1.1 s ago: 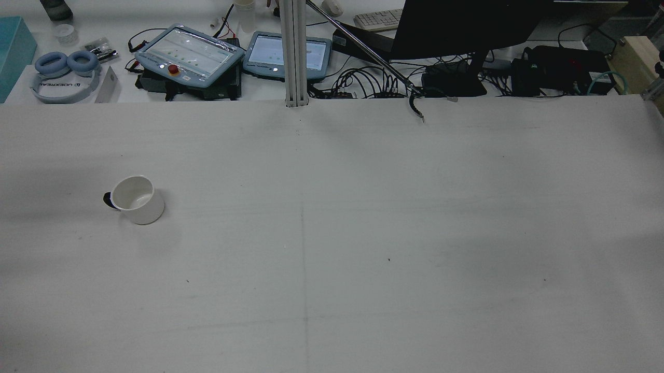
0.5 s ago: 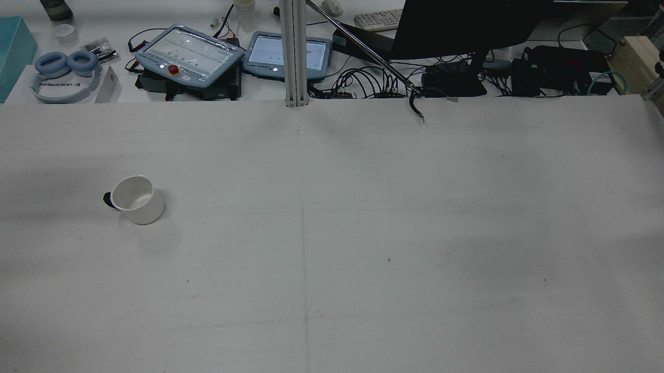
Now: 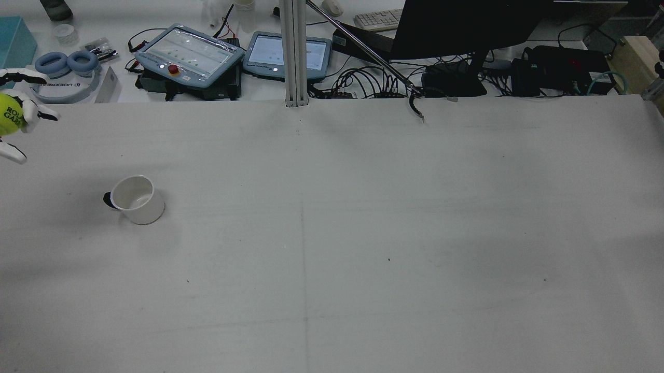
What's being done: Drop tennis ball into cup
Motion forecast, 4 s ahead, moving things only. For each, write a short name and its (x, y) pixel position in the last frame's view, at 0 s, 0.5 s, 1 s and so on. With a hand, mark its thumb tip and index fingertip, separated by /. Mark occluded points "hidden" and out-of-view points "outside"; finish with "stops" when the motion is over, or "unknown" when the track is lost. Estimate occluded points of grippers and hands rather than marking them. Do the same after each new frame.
yellow tennis ball: (3, 115) (95, 129) (123, 138) (128, 153) (133, 173) (144, 190) (146, 195) stops
five-fingered robot hand: (25, 161)/(48, 81) (114, 170)/(138, 102) (139, 180)/(164, 113) (144, 193)/(168, 125) (138, 200)/(163, 132) (132, 203)/(156, 135) (82, 141)/(108, 70) (12, 88)/(34, 6) outside

